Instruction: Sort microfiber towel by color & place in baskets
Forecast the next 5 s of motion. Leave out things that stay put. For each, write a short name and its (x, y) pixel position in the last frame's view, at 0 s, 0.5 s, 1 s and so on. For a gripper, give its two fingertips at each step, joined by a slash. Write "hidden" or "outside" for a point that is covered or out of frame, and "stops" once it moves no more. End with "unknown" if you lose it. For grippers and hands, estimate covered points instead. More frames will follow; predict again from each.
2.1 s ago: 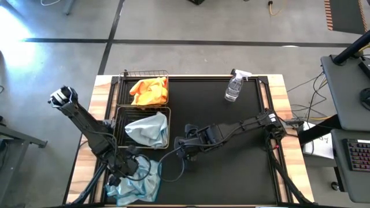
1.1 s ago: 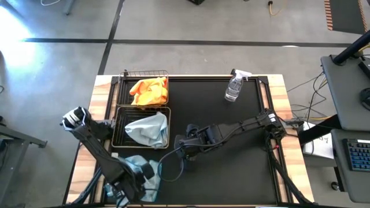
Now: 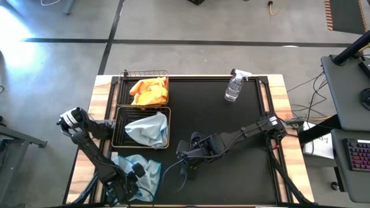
left gripper: (119, 192)/(132, 183) (120, 192)/(131, 183) (122, 190)/(130, 184) (124, 189)/(129, 185) (125, 189)/(129, 186) (126, 188)/(128, 186) (126, 188)/(128, 185) (126, 187)/(128, 185) (126, 187)/(128, 185) (126, 187)/(129, 185) (128, 185)/(131, 183)

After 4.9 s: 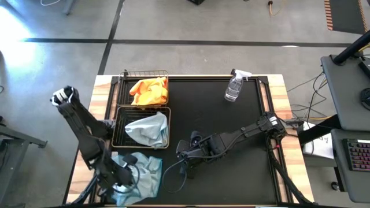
light blue towel: (129, 188) (132, 183) (133, 176) (141, 150) (137, 109) (132, 102) (136, 110) (145, 127) (147, 131) stops
left gripper: (128, 186)/(130, 184) (128, 182)/(130, 179) (125, 174)/(127, 172) (127, 148)/(128, 144) (126, 113)/(125, 109) (123, 104)/(122, 102) (125, 107)/(124, 104) (126, 113)/(125, 104) (126, 143)/(128, 132) (125, 170)/(130, 162) (124, 179)/(131, 171)

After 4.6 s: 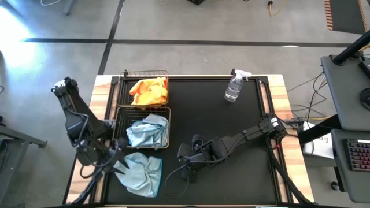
left gripper: (125, 175)/(130, 168) (124, 179)/(132, 172) (123, 184)/(133, 175) (123, 187)/(134, 178) (123, 188)/(135, 178) (123, 188)/(136, 178) (124, 188)/(137, 179) (125, 189)/(137, 179) (126, 189)/(138, 179) (129, 188)/(140, 178) (131, 187)/(141, 178)

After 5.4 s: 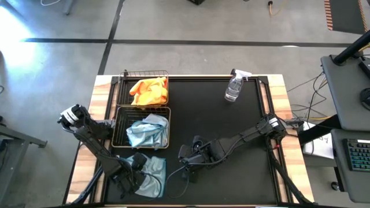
light blue towel with white tag: (144, 175) (145, 176) (145, 176) (145, 177) (145, 177) (141, 162) (149, 151) (150, 138) (143, 126) (139, 128) (138, 130)
left gripper: (133, 185)/(139, 180) (135, 183)/(138, 181) (134, 183)/(137, 181) (133, 183)/(136, 180) (133, 182)/(136, 179) (134, 164)/(135, 160) (140, 153)/(140, 150) (140, 140)/(139, 137) (134, 122)/(132, 120) (130, 123)/(129, 120) (128, 126)/(127, 122)

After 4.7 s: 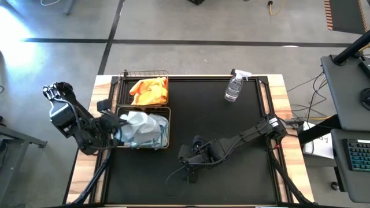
left gripper: (129, 124)/(128, 121) (128, 127)/(127, 124) (127, 130)/(126, 125) (128, 133)/(125, 123) (127, 138)/(125, 124) (123, 143)/(123, 130) (119, 148)/(122, 136) (115, 157)/(120, 146) (110, 177)/(117, 168) (108, 183)/(115, 173) (108, 185)/(114, 174)
right gripper: (185, 168)/(183, 161) (185, 168)/(183, 161) (185, 168)/(183, 161) (185, 168)/(183, 161) (185, 168)/(183, 161) (185, 168)/(184, 161) (186, 169)/(184, 162) (186, 170)/(184, 163) (186, 171)/(184, 164) (186, 172)/(185, 166) (194, 167)/(193, 161)

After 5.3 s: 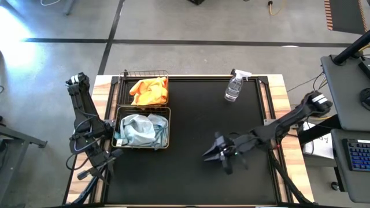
left gripper: (108, 185)/(114, 174) (107, 184)/(113, 174) (107, 184)/(113, 174) (107, 183)/(113, 173) (107, 182)/(113, 173) (107, 182)/(114, 173) (109, 181)/(115, 172) (111, 180)/(118, 170) (108, 179)/(115, 170) (104, 179)/(111, 171) (96, 179)/(105, 173)
right gripper: (203, 161)/(202, 155) (219, 148)/(217, 143) (227, 140)/(226, 136) (233, 135)/(232, 131) (239, 129)/(238, 126) (248, 124)/(246, 120) (251, 122)/(249, 119) (249, 124)/(247, 119) stops

